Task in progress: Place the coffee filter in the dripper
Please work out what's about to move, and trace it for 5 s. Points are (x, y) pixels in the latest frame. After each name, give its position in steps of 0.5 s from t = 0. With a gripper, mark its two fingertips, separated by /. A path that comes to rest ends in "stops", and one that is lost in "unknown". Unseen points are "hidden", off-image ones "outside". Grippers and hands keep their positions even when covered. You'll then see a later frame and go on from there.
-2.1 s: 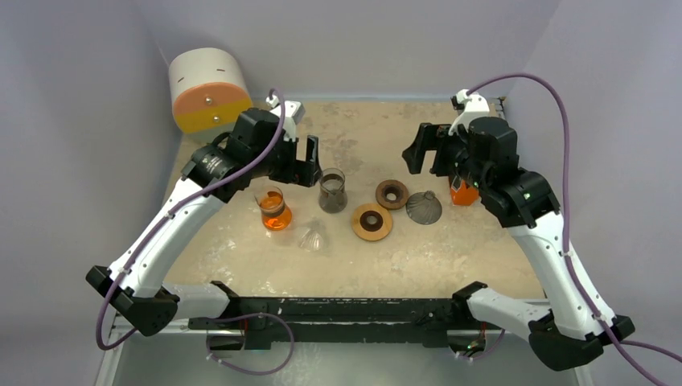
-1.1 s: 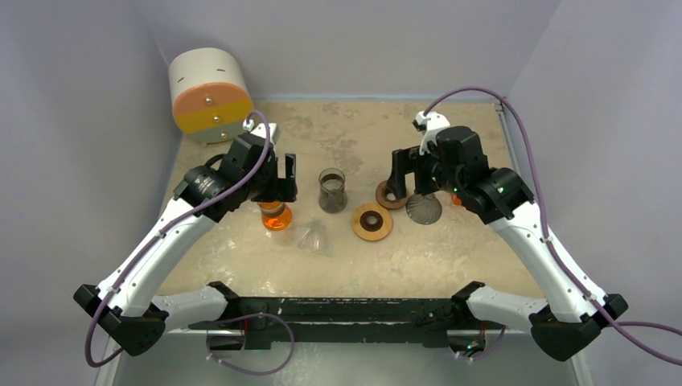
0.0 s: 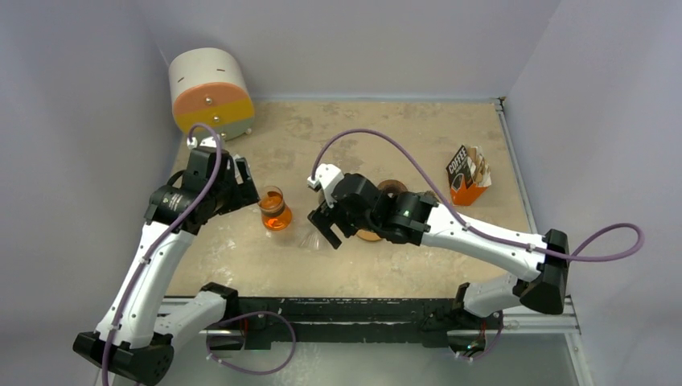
clear glass dripper cone: (312, 237) hidden hidden hidden hidden hidden hidden (363, 250) (389, 245) (406, 243) (407, 250)
robot's left gripper: (226, 204)/(256, 194) (217, 204)/(247, 193) (214, 205)/(245, 194) (214, 205)/(245, 194) (214, 205)/(246, 194) (215, 205)/(246, 194) (220, 202)/(251, 192) (230, 201)/(260, 192) (237, 199)/(266, 192) stops
robot's right gripper: (323, 231)/(343, 206) (307, 246)/(319, 223) (305, 241)/(314, 224) (308, 236)/(316, 224) (315, 232)/(318, 227) (319, 228)/(320, 228) (336, 230)/(336, 229) (384, 235)/(384, 235) (411, 238)/(411, 238) (418, 241)/(418, 241) (416, 243)/(416, 243)

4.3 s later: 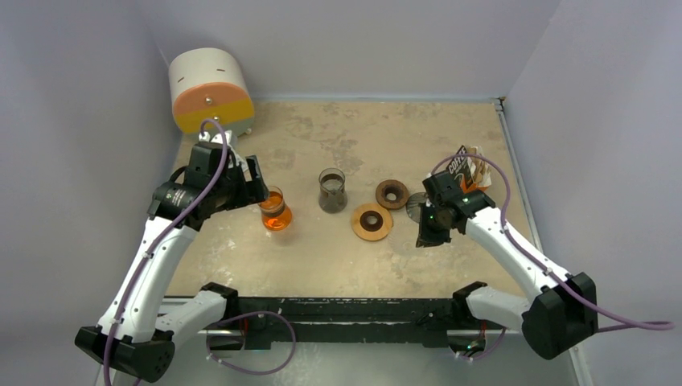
clear glass dripper cone: (406, 241) (406, 248) (407, 255) stops
orange glass carafe: (275, 210) (275, 210) (275, 210) (275, 210) (275, 210) (275, 210) (275, 210) (275, 210) (275, 210) (278, 213) (288, 220)
robot's left gripper: (239, 199)/(267, 192) (240, 198)/(269, 192) (242, 199)/(270, 192) (242, 199)/(270, 193) (242, 199)/(270, 193) (241, 199)/(269, 192) (244, 201)/(267, 192) (248, 209)/(264, 199) (253, 212)/(265, 205) (262, 209)/(264, 208) (264, 212)/(265, 212)
robot's right gripper: (418, 244)/(418, 244) (417, 242)/(417, 242) (417, 242)/(417, 242) (417, 243)/(417, 243) (415, 241)/(421, 245) (421, 231)/(433, 239) (430, 212)/(445, 220) (435, 209)/(451, 216) stops

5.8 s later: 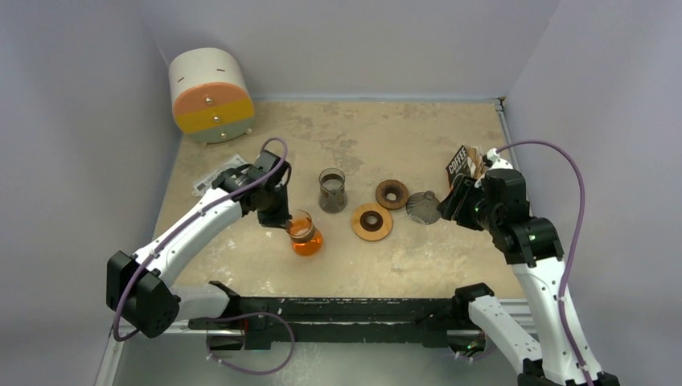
orange glass carafe: (304, 234) (314, 239) (324, 245) (331, 250) stops
robot's left gripper: (287, 226)/(288, 226) (306, 234)/(307, 234) (318, 236)/(319, 236) (318, 240)/(320, 240) (314, 240)/(322, 242) (305, 228)/(321, 230) (294, 219)/(315, 222) stops
robot's right gripper: (439, 206)/(456, 211) (430, 204)/(445, 208) (408, 208)/(424, 209) (393, 205)/(409, 205) (380, 205)/(396, 204) (364, 206)/(378, 206) (359, 211)/(370, 212) (359, 216)/(368, 217) (360, 220)/(367, 220) stops

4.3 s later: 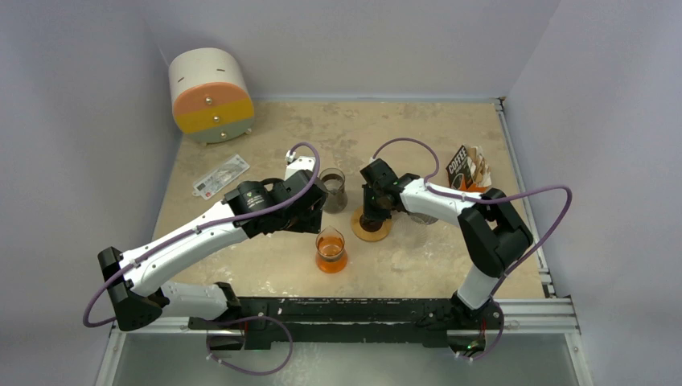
light wooden ring holder: (372, 222) (372, 218) (372, 215) (372, 211) (366, 204) (345, 205) (342, 207) (343, 208) (344, 205) stops
robot's left gripper: (292, 219)/(316, 222) (291, 219)/(315, 223) (289, 216)/(314, 219) (293, 205)/(322, 211) (307, 197)/(329, 194) (324, 205)/(334, 199) (330, 203)/(331, 202) (330, 204)/(332, 203) (328, 201)/(329, 200) stops
robot's right gripper: (363, 221)/(366, 221) (365, 221)/(365, 221) (362, 217)/(362, 217) (368, 209)/(368, 209) (361, 205)/(361, 205) (341, 207)/(341, 207) (340, 207)/(340, 207) (338, 207)/(348, 202) (355, 224)/(366, 200) (367, 240)/(370, 212) (367, 227)/(369, 208)

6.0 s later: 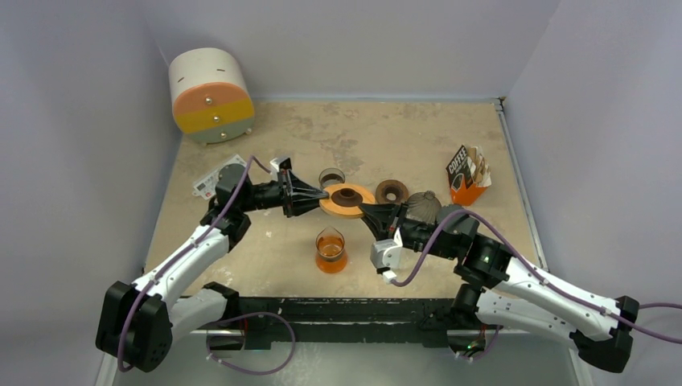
light wooden ring holder: (347, 200) (350, 200) (353, 197) (350, 201) (343, 207) (337, 210) (336, 215) (335, 224) (334, 237) stops
robot's left gripper: (328, 199)/(328, 195) (326, 201)/(327, 183) (314, 202)/(321, 192) (305, 213)/(318, 206) (303, 222)/(316, 217) (312, 230)/(318, 223) (317, 217)/(318, 215) (316, 223)/(317, 222) (314, 238)/(314, 237) stops
robot's right gripper: (357, 210)/(357, 208) (361, 208)/(361, 207) (359, 200)/(360, 199) (365, 191)/(366, 190) (359, 206)/(359, 206) (354, 203)/(354, 203) (352, 210)/(352, 211) (352, 217)/(352, 218) (350, 231)/(350, 231) stops

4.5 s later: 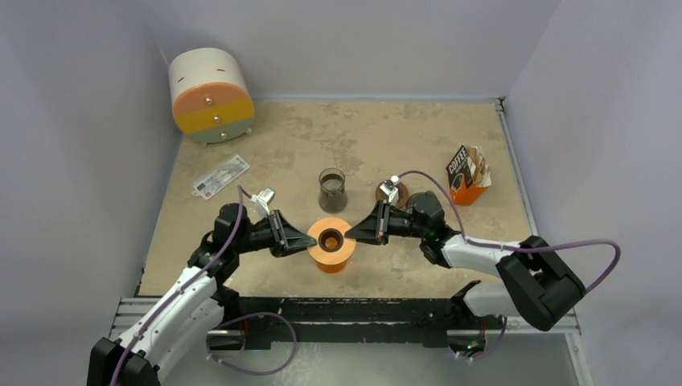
robot's left gripper: (313, 243)/(314, 242) (313, 242)/(314, 240) (313, 243)/(314, 241) (309, 248)/(313, 244) (307, 250)/(313, 243) (307, 243)/(315, 236) (300, 237)/(311, 231) (283, 229)/(305, 222) (265, 212)/(292, 209) (255, 208)/(284, 207) (251, 207)/(280, 208)
robot's right gripper: (346, 234)/(346, 235) (346, 233)/(346, 233) (346, 233)/(347, 234) (347, 229)/(349, 232) (349, 230)/(353, 234) (351, 226)/(357, 230) (363, 216)/(376, 218) (386, 213)/(405, 214) (404, 224)/(425, 223) (393, 234)/(413, 230) (388, 239)/(405, 234)

